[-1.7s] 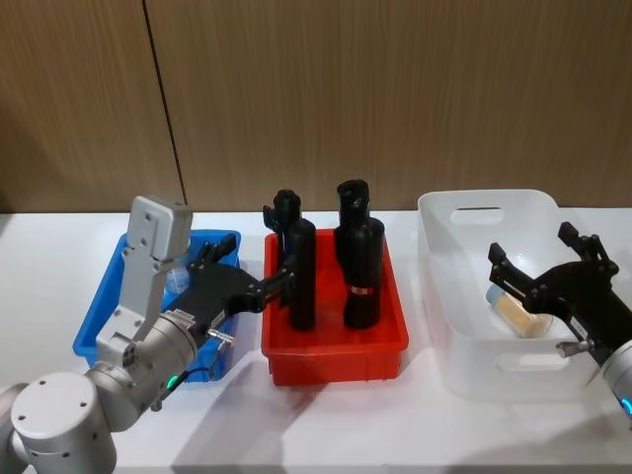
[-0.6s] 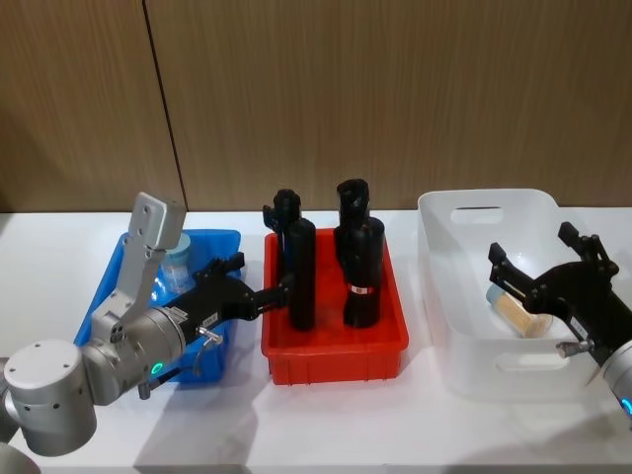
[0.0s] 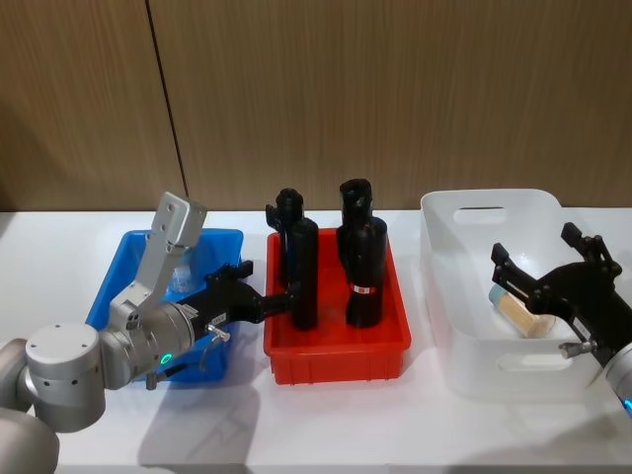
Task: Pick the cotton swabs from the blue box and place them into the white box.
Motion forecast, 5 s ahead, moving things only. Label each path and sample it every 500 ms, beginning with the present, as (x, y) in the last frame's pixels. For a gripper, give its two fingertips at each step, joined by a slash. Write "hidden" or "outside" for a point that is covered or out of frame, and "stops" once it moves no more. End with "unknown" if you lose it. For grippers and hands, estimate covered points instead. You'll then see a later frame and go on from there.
black garbage bag roll: (303, 274) (302, 274) (301, 274) (301, 274) (301, 274) (301, 274) (301, 273) (299, 268) (296, 249) (295, 232) (295, 228)
robot's left gripper: (246, 267)/(291, 289) (257, 259)/(300, 284) (267, 251)/(309, 277) (267, 248)/(309, 273) (273, 246)/(315, 270) (281, 245)/(322, 269) (291, 250)/(315, 264) (292, 248)/(311, 259) (288, 230)/(309, 241) (288, 210)/(310, 221) (288, 207)/(311, 220)

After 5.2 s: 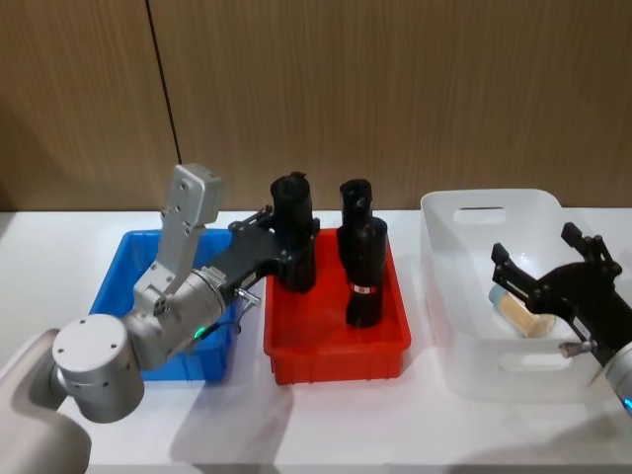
black garbage bag roll: (295, 229) (300, 237) (323, 243) (345, 245) (355, 239) (364, 254) (366, 260) (367, 266) stops
robot's left gripper: (284, 210)/(308, 223) (289, 216)/(314, 229) (317, 219)/(340, 235) (340, 217)/(360, 234) (354, 213)/(372, 230) (366, 229)/(382, 246) (369, 235)/(386, 254) stops
robot's right gripper: (496, 252)/(563, 232) (496, 252)/(563, 232) (496, 252)/(563, 232) (496, 252)/(563, 232) (496, 252)/(563, 232) (496, 252)/(563, 232) (496, 252)/(562, 232) (488, 255)/(554, 232) (470, 276)/(530, 246) (444, 306)/(496, 271) (415, 325)/(461, 289)

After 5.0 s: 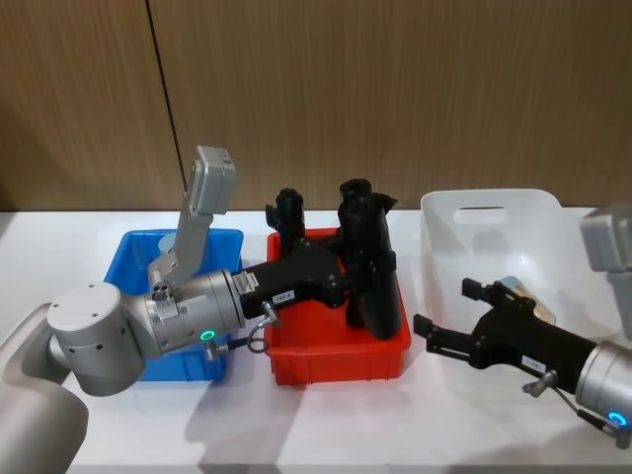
black garbage bag roll: (370, 266) (370, 266) (369, 266) (367, 266) (367, 266) (366, 266) (366, 266) (366, 265) (366, 265) (366, 265) (387, 259)
robot's left gripper: (370, 238)/(387, 257) (370, 238)/(387, 257) (370, 238)/(387, 257) (370, 238)/(387, 257) (370, 238)/(387, 257) (370, 238)/(387, 257) (370, 238)/(387, 257) (370, 238)/(387, 257) (369, 236)/(389, 259) (362, 229)/(395, 268) (361, 229)/(395, 268)
robot's right gripper: (415, 325)/(461, 289) (388, 335)/(432, 298) (370, 328)/(414, 292) (354, 317)/(399, 282) (342, 320)/(387, 285) (337, 310)/(383, 276) (338, 297)/(376, 269) (344, 290)/(368, 272) (344, 289)/(367, 272) (345, 290)/(368, 273) (359, 284)/(382, 268)

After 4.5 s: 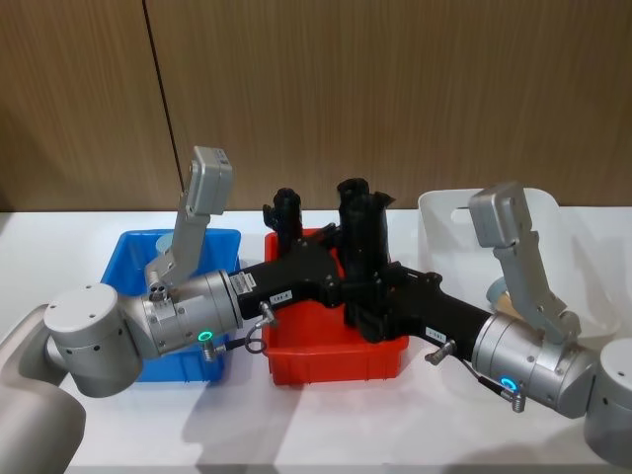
black garbage bag roll: (366, 265) (387, 259) (408, 254) (433, 241) (465, 219) (490, 213) (494, 236) (462, 287) (458, 293) (455, 293) (452, 292)
robot's right gripper: (345, 290)/(368, 273) (359, 284)/(382, 268) (380, 278)/(403, 263) (405, 263)/(429, 250) (439, 239)/(463, 228) (468, 235)/(492, 225) (483, 248)/(507, 238) (473, 256)/(519, 238) (468, 258)/(517, 238) stops

